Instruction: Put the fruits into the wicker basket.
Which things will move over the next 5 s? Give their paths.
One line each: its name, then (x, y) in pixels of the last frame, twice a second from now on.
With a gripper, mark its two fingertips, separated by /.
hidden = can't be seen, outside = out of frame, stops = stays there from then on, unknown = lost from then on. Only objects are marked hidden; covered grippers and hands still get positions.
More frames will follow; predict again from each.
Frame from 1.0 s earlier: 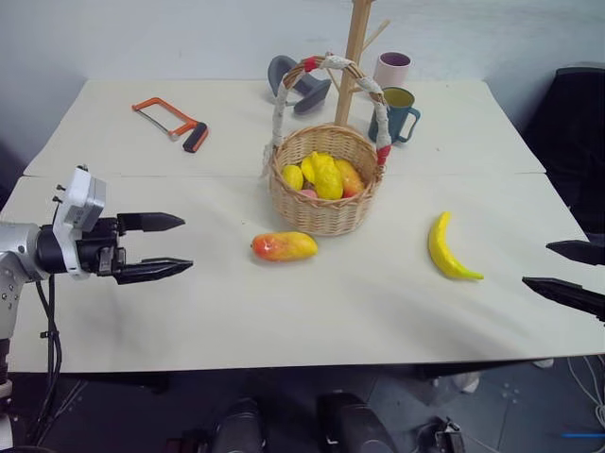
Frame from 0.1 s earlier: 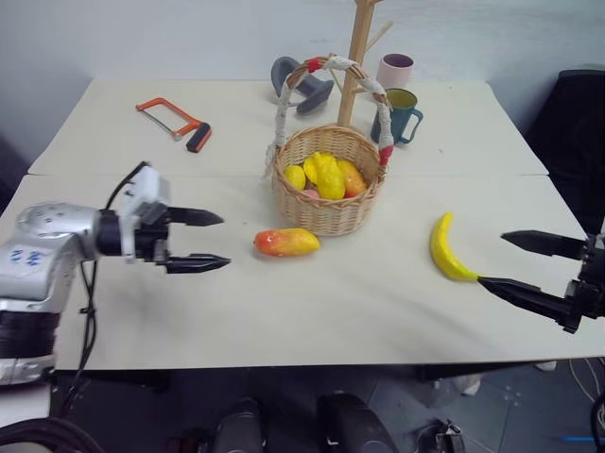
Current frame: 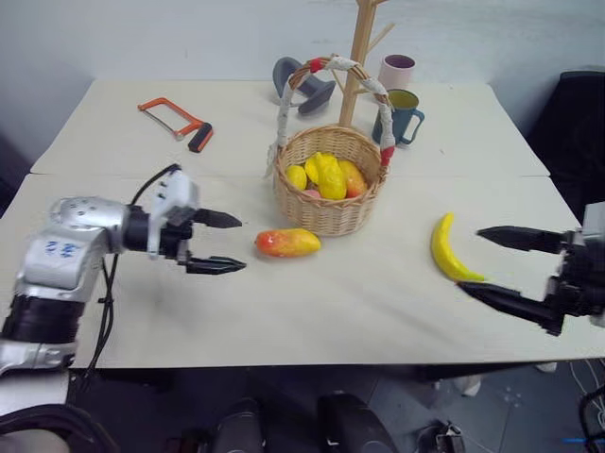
red-yellow mango: (287, 243) (289, 243) (299, 243) (309, 143) (335, 167) (337, 184) (336, 184) (334, 183) (325, 183) (326, 180) (332, 179)
yellow banana: (449, 254) (452, 255) (455, 257) (459, 259) (457, 255) (453, 255) (450, 254) (447, 254) (356, 193) (305, 134) (313, 142)
wicker basket: (330, 167) (333, 166) (337, 166) (345, 168) (339, 165) (337, 168) (335, 168) (333, 167) (324, 166) (325, 160) (332, 162)
left gripper: (242, 224)/(247, 265) (282, 221)/(288, 256) (285, 234)/(292, 262) (301, 151)/(311, 176) (302, 149)/(325, 174) (277, 189)/(265, 236) (287, 193)/(277, 242) (294, 193)/(289, 242) (255, 157)/(264, 200) (249, 159)/(259, 202) (260, 154)/(270, 200)
right gripper: (475, 232)/(457, 283) (426, 246)/(406, 302) (438, 258)/(414, 312) (446, 247)/(420, 301) (477, 232)/(438, 270) (573, 290)/(527, 310) (509, 273)/(477, 288) (452, 259)/(434, 268) (364, 206)/(351, 227) (307, 140)/(294, 153) (359, 141)/(330, 167)

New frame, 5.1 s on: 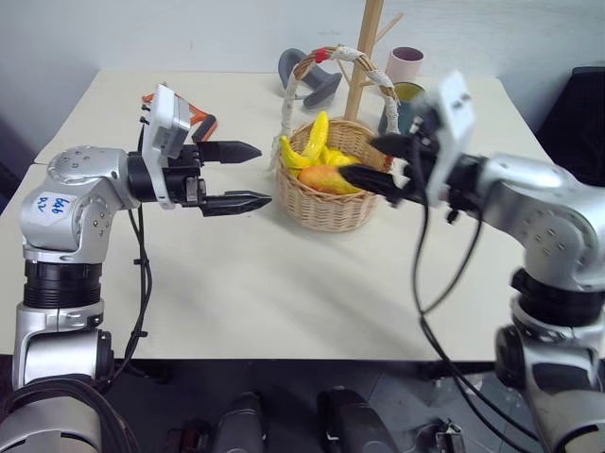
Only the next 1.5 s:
red-yellow mango: (333, 179) (370, 179) (422, 179) (482, 182)
yellow banana: (315, 143) (347, 141) (394, 140) (458, 141)
wicker basket: (334, 162) (370, 157) (424, 153) (486, 154)
left gripper: (262, 153)/(272, 199) (268, 140)/(278, 184) (280, 129)/(287, 174) (291, 127)/(297, 173)
right gripper: (370, 142)/(337, 170) (434, 150)/(408, 169) (482, 146)/(467, 159) (546, 152)/(537, 162)

